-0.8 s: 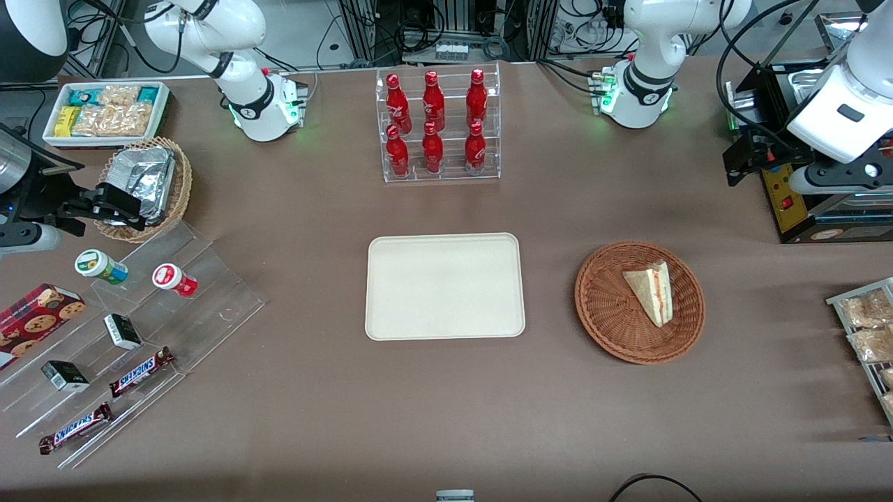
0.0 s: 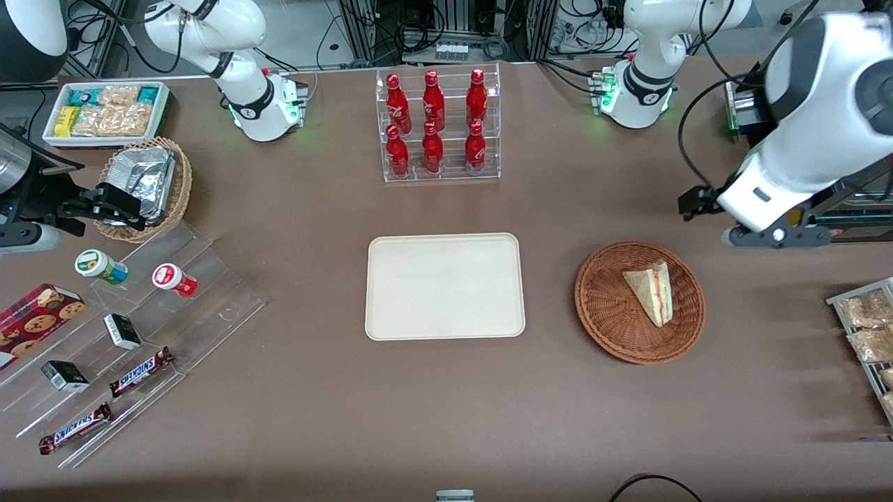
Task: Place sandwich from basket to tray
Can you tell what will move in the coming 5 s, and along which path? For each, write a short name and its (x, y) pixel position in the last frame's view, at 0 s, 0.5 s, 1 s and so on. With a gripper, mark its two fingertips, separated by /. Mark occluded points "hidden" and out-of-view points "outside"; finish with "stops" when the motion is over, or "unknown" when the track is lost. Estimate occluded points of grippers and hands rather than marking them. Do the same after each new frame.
triangular sandwich: (652, 291) (652, 291) (652, 291) (652, 291) (646, 288) (633, 282) (621, 275) (569, 265) (526, 270) (511, 285) (485, 286)
gripper: (688, 215)/(742, 215) (672, 251)/(718, 246) (657, 266)/(693, 250) (643, 274)/(677, 259) (643, 276)/(663, 267) (660, 264)/(668, 261) (628, 248)/(634, 247) (571, 234)/(577, 233) (527, 239)/(533, 240) (509, 258)/(515, 258) (483, 258)/(488, 257)

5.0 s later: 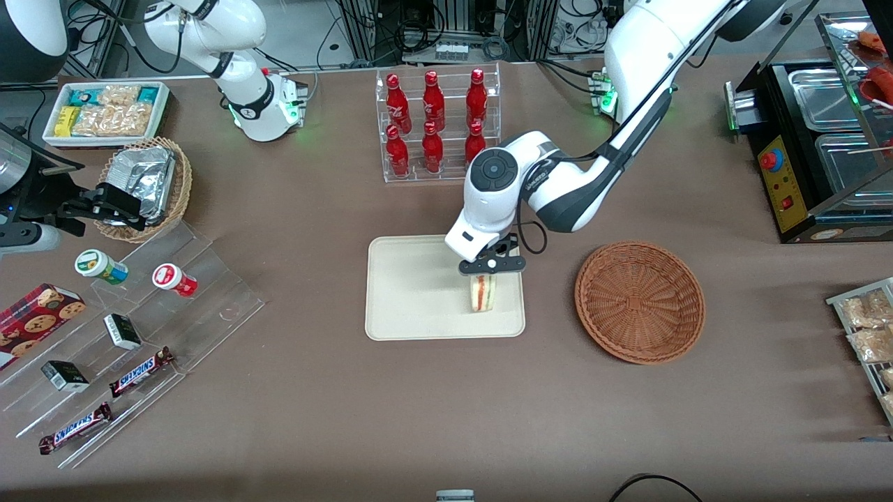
gripper: (481, 258)/(487, 258) (477, 263)/(483, 263) (478, 267)/(485, 266) (465, 266)/(497, 264) (473, 263)/(513, 258) (493, 256)/(536, 245) (523, 238)/(571, 225) (585, 226)/(638, 216) (654, 213)/(712, 208) (691, 204)/(750, 196) (759, 206)/(818, 192)

